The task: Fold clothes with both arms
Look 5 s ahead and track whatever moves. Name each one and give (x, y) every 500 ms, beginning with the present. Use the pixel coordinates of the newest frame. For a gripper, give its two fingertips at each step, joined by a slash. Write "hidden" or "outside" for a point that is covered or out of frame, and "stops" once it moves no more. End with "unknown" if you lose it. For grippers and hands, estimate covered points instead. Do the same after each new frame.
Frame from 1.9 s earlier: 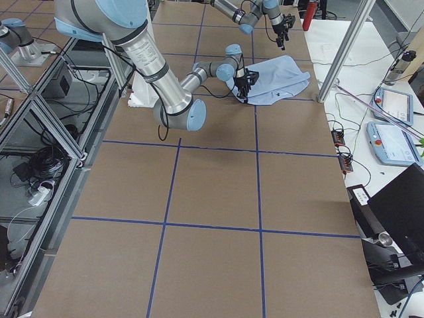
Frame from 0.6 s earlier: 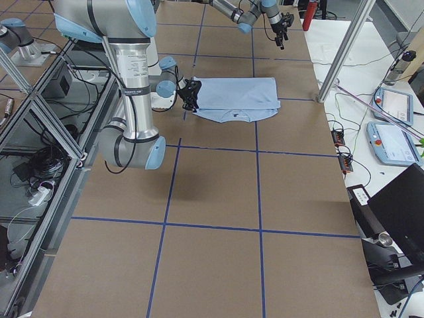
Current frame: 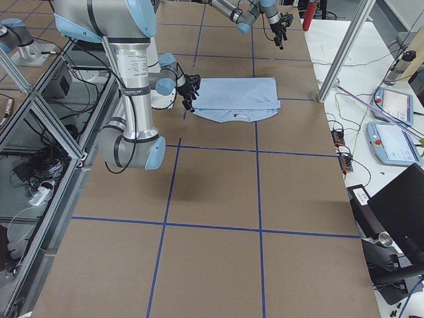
robot's right gripper: (195, 101)/(194, 111) (191, 103)/(193, 110) (191, 102)/(194, 107) (193, 103)/(196, 106) (194, 102)/(195, 103) (197, 101)/(197, 101) (199, 106)/(199, 106) (194, 110)/(193, 111) (189, 111)/(188, 112) (195, 101)/(194, 112) (198, 103)/(200, 113)

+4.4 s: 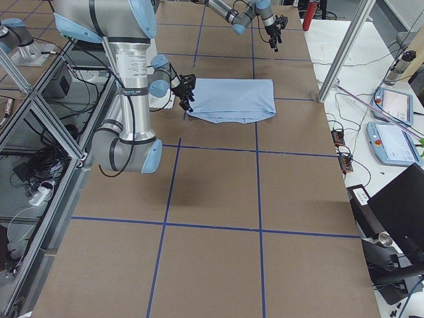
robot's left gripper: (280, 44)/(277, 52) (279, 45)/(275, 53) (278, 45)/(275, 53) (278, 45)/(274, 53) (277, 45)/(273, 53) (277, 46)/(273, 53) (276, 46)/(272, 54) (276, 46)/(272, 54) (276, 46)/(272, 54) (276, 46)/(272, 54) (271, 49)/(268, 55)
robot's right gripper: (193, 103)/(192, 111) (198, 102)/(200, 113) (198, 108)/(200, 117) (200, 111)/(202, 120) (203, 117)/(206, 126) (209, 118)/(211, 127) (219, 106)/(221, 116) (220, 110)/(222, 118) (220, 113)/(223, 121) (225, 119)/(229, 127) (227, 112)/(229, 122)

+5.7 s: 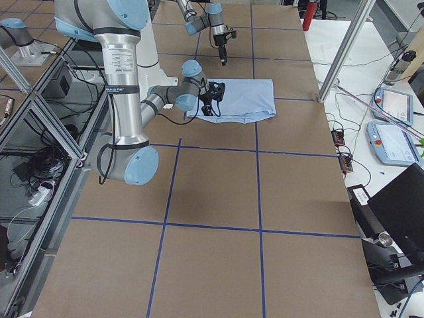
robot's left gripper: (228, 63)/(226, 66) (201, 71)/(201, 74) (193, 77)/(194, 80) stops
robot's right gripper: (216, 101)/(213, 115) (209, 97)/(203, 111) (208, 98)/(202, 112) (208, 98)/(202, 112) (208, 98)/(202, 112) (208, 98)/(201, 112) (204, 96)/(195, 107) (199, 103)/(189, 112) (197, 106)/(188, 115) stops

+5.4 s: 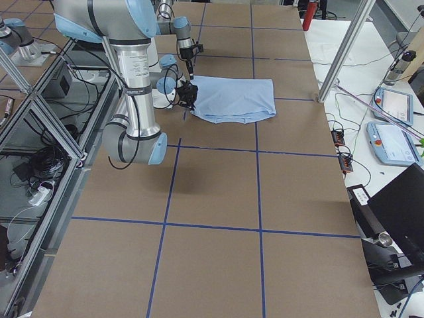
light blue shirt: (233, 99) (226, 96) (219, 92) (219, 93) (224, 95) (227, 96) (228, 97) stops
robot's left gripper: (192, 80)/(192, 80) (192, 78)/(192, 78) (187, 57)/(187, 57) (189, 50)/(189, 50) (214, 55)/(214, 55) (231, 64)/(231, 64) (238, 71)/(238, 71) (239, 74)/(239, 74) (244, 66)/(244, 70) (250, 57)/(248, 63) (250, 56)/(249, 62)
robot's right gripper: (194, 109)/(193, 110) (197, 102)/(196, 103) (192, 85)/(192, 86) (193, 84)/(193, 85) (217, 87)/(217, 88) (234, 93)/(233, 93) (241, 99)/(241, 100) (243, 102)/(243, 102) (248, 96)/(243, 103) (234, 90)/(231, 100) (236, 97)/(234, 106)

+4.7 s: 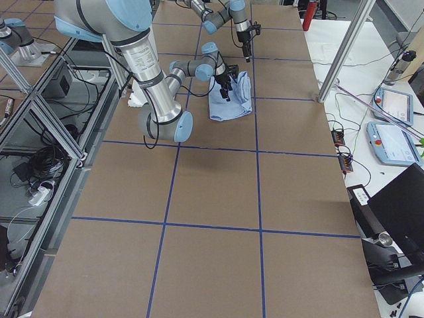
robot's left gripper: (250, 57)/(248, 63) (250, 56)/(248, 62) (249, 58)/(248, 64) (238, 71)/(236, 78) (238, 77)/(236, 84) (252, 73)/(252, 82) (266, 65)/(266, 73) (262, 55)/(261, 63) (257, 28)/(253, 35) (252, 9)/(246, 15) (245, 1)/(240, 7)
robot's right gripper: (231, 91)/(229, 101) (243, 101)/(242, 110) (272, 107)/(270, 116) (282, 103)/(279, 114) (282, 103)/(279, 114) (282, 104)/(279, 114) (280, 105)/(277, 115) (279, 113)/(279, 125) (279, 148)/(285, 164) (249, 198)/(253, 220) (219, 209)/(219, 232)

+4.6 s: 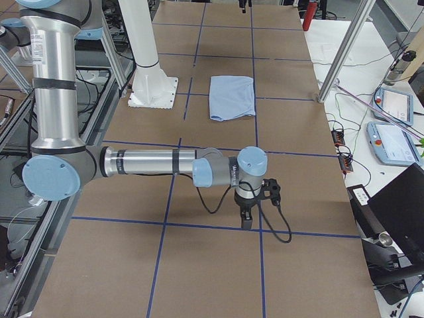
robot's left gripper: (251, 8)/(245, 14) (244, 0)/(240, 6) outside/(235, 5) outside/(233, 6) outside/(228, 3) outside stops
robot's right gripper: (245, 202)/(248, 224) (218, 208)/(218, 231) (210, 208)/(210, 231) stops

